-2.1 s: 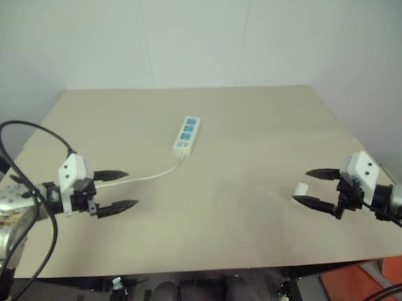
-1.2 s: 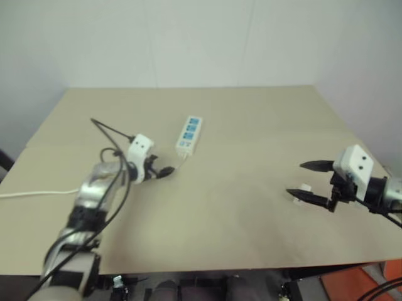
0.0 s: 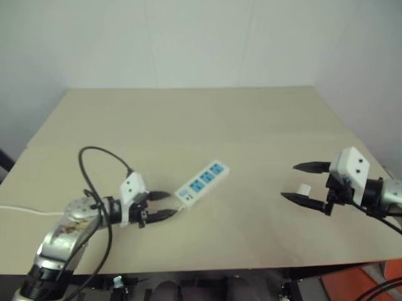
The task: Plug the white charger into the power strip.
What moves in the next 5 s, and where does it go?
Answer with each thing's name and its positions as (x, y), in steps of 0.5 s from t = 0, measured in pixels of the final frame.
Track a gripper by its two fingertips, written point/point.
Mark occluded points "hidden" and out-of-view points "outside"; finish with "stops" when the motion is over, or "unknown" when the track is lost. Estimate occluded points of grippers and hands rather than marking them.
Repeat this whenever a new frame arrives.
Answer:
white power strip: (202, 184) (202, 184) (202, 184) (202, 184) (205, 185) (211, 192) (216, 205) (218, 213) stops
left gripper: (171, 194)/(178, 211) (185, 179)/(198, 201) (187, 182)/(202, 203) (186, 183)/(203, 201) (187, 187)/(204, 204) (191, 191)/(204, 209) (193, 196)/(201, 220) (196, 199)/(200, 225) stops
right gripper: (293, 167)/(280, 193) (291, 165)/(279, 191) (289, 166)/(277, 193) (288, 167)/(275, 194) (287, 167)/(275, 193) (290, 165)/(279, 193) (290, 167)/(285, 196) (286, 177)/(296, 204) (289, 191)/(312, 211) (290, 195)/(312, 209) (295, 201)/(307, 208)

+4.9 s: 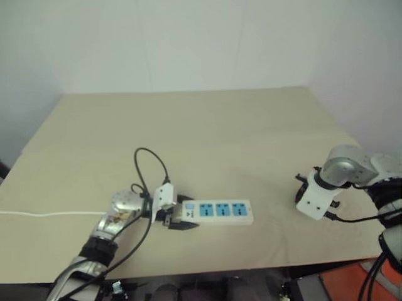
white charger: hidden hidden hidden (252, 180) (227, 169) (208, 191) (206, 196) (207, 195) (209, 198) (208, 201) (205, 201)
right gripper: (296, 202)/(308, 209) (287, 201)/(298, 208) (274, 203)/(283, 210) (242, 176)/(246, 186) (217, 161)/(216, 172) (200, 183)/(198, 193) (197, 188)/(196, 198) (199, 187)/(197, 197) (201, 190)/(199, 200) (200, 193)/(199, 204) (198, 194)/(197, 204)

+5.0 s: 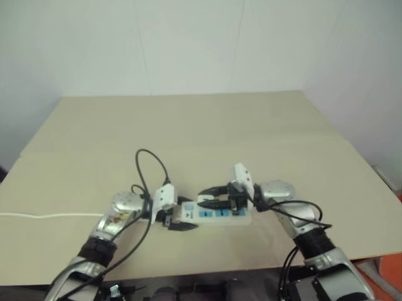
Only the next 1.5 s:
left gripper: (193, 201)/(199, 226) (185, 197)/(189, 223) (174, 193)/(177, 220) (159, 188)/(161, 216)
right gripper: (198, 194)/(197, 204) (218, 188)/(216, 203) (243, 180)/(240, 202) (269, 176)/(265, 203)

